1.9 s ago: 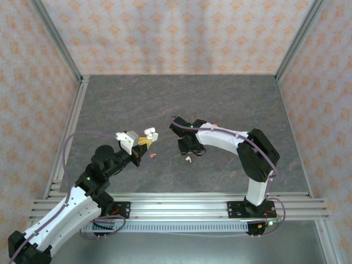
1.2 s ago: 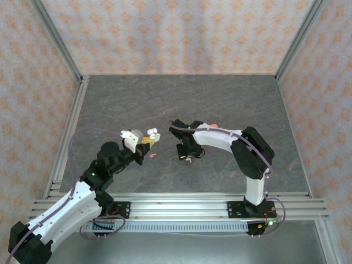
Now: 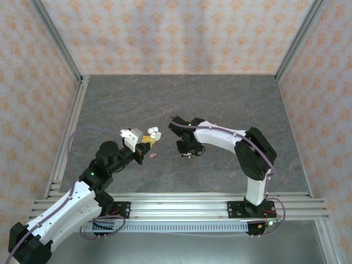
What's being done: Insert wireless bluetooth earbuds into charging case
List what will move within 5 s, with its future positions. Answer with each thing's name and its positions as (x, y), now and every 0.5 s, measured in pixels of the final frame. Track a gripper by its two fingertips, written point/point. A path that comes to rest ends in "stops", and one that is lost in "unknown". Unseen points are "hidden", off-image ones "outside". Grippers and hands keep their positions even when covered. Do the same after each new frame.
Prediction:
white charging case: (155, 134) (159, 129) (165, 126) (166, 123) (167, 122) (166, 121) (166, 121) (166, 121) (166, 120) stops
white earbud: (188, 156) hidden hidden hidden (170, 116) stops
robot's left gripper: (152, 138)/(152, 138) (156, 132)/(157, 132) (163, 130)/(163, 130) (164, 127)/(164, 127) (163, 126)/(163, 126) (163, 125)/(163, 126) (162, 124)/(162, 124) (162, 124)/(162, 124) stops
robot's right gripper: (185, 155)/(189, 154) (182, 134)/(186, 133) (174, 116)/(178, 115) (169, 112)/(172, 111) (172, 113)/(175, 112) (171, 114)/(174, 113) (169, 117)/(172, 116) (167, 118)/(171, 116) (166, 117)/(172, 115) (164, 111)/(172, 109) (171, 109)/(176, 107)

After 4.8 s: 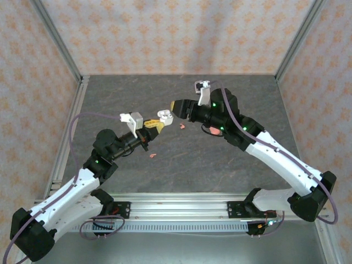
white charging case: (166, 118) (165, 118) (165, 117) (164, 117) (165, 117) (165, 118) (165, 118) (168, 118) (173, 118) stops
white earbud: (169, 116) (169, 116) (168, 116) (167, 117) (168, 117) (168, 117) (168, 117) (172, 117) (176, 117) (177, 118) hidden
robot's left gripper: (161, 122)/(161, 122) (161, 121)/(161, 121) (161, 121)/(161, 122) (161, 121)/(161, 121) (161, 122)/(162, 122) (161, 122)/(161, 122) (162, 122)/(162, 122) (163, 121)/(163, 121) (169, 123)/(169, 123) stops
robot's right gripper: (171, 106)/(179, 104) (168, 116)/(171, 114) (166, 119)/(168, 118) (167, 120)/(170, 118) (167, 117)/(170, 116) (165, 118)/(168, 117) (169, 116)/(173, 114) (177, 105)/(182, 105) (167, 107)/(171, 107) (166, 110)/(168, 111) (169, 111)/(171, 111)

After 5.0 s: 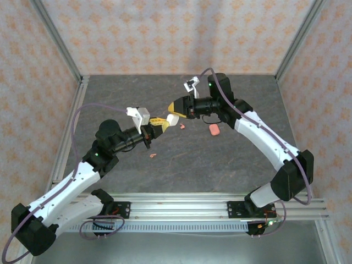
pink charging case: (215, 130) (215, 130) (215, 130) (215, 130) (215, 130) (215, 130) (215, 130) (211, 134) (202, 132) (191, 122) (186, 116)
robot's left gripper: (167, 121)/(167, 121) (165, 120)/(165, 120) (171, 122)/(171, 122) (171, 120)/(171, 120) (170, 116)/(171, 116) (168, 114)/(170, 114) (163, 112)/(170, 113) (161, 111)/(167, 112) (165, 119)/(172, 123) (179, 120)/(186, 124) (185, 115)/(190, 117)
robot's right gripper: (169, 111)/(171, 112) (184, 102)/(188, 102) (197, 109)/(204, 110) (200, 116)/(208, 117) (209, 121)/(218, 122) (210, 125)/(220, 125) (209, 130)/(219, 130) (209, 133)/(216, 133) (198, 137)/(204, 138) (188, 119)/(193, 122) (184, 112)/(188, 117)

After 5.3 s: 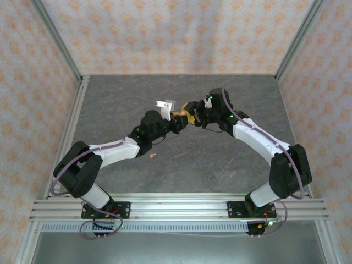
pink charging case: (185, 114) (183, 114) (182, 116) hidden hidden (186, 132) (179, 154) stops
robot's left gripper: (186, 113)/(190, 115) (187, 113)/(188, 114) (182, 117)/(184, 118) (184, 121)/(186, 123) (184, 126)/(188, 130) (174, 132)/(183, 143) (152, 133)/(165, 139) (154, 135)/(167, 140) (148, 134)/(161, 139) (141, 135)/(154, 137) (142, 138)/(154, 139)
robot's right gripper: (182, 111)/(186, 116) (182, 110)/(188, 117) (183, 108)/(189, 115) (179, 115)/(185, 121) (182, 122)/(185, 124) (181, 129)/(184, 130) (173, 153)/(175, 152) (174, 150)/(180, 148) (180, 147)/(189, 141) (174, 159)/(182, 151) (175, 162)/(183, 152)

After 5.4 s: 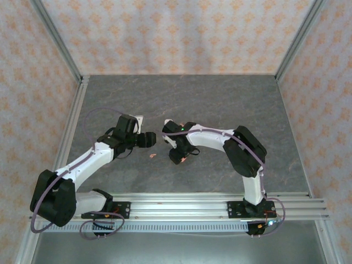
pink charging case: (179, 157) (180, 157) hidden (168, 139) (166, 137) (165, 136) (165, 128) (167, 119) (167, 109) (166, 105) (166, 105)
robot's left gripper: (143, 136)/(155, 137) (143, 137)/(155, 137) (138, 134)/(150, 133) (150, 129)/(158, 134) (158, 139)/(163, 144) (161, 134)/(166, 137) (168, 137)/(169, 138) (165, 123)/(166, 123) (164, 107)/(165, 107) (164, 104)/(165, 105) (165, 104)/(166, 104)
robot's right gripper: (178, 162)/(184, 153) (180, 162)/(184, 155) (183, 157)/(187, 151) (175, 145)/(178, 138) (168, 143)/(171, 136) (168, 143)/(170, 136) (169, 144)/(172, 136) (177, 122)/(189, 112) (176, 102)/(181, 103) (171, 102)/(173, 103) (168, 103)/(169, 103)

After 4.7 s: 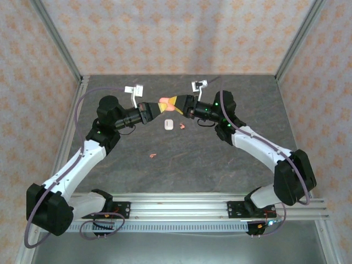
pink charging case: (167, 104) (166, 106) (169, 109) (169, 109) (168, 113) (166, 118) (159, 121) (149, 123) (140, 127) (132, 129) (131, 129)
robot's left gripper: (165, 105)/(166, 105) (164, 105)/(168, 107) (165, 109)/(168, 112) (167, 110)/(168, 112) (167, 113)/(167, 113) (163, 123)/(163, 123) (157, 125)/(157, 126) (143, 128)/(144, 128) (136, 133)/(136, 134) (130, 136)/(130, 136) (129, 136)/(129, 136)
robot's right gripper: (169, 103)/(170, 104) (168, 105)/(168, 105) (172, 108)/(173, 107) (172, 108)/(172, 107) (172, 110)/(173, 109) (170, 114)/(174, 110) (171, 115)/(176, 111) (177, 113)/(185, 112) (159, 144)/(166, 140) (152, 152)/(156, 146) (152, 156)/(156, 150)

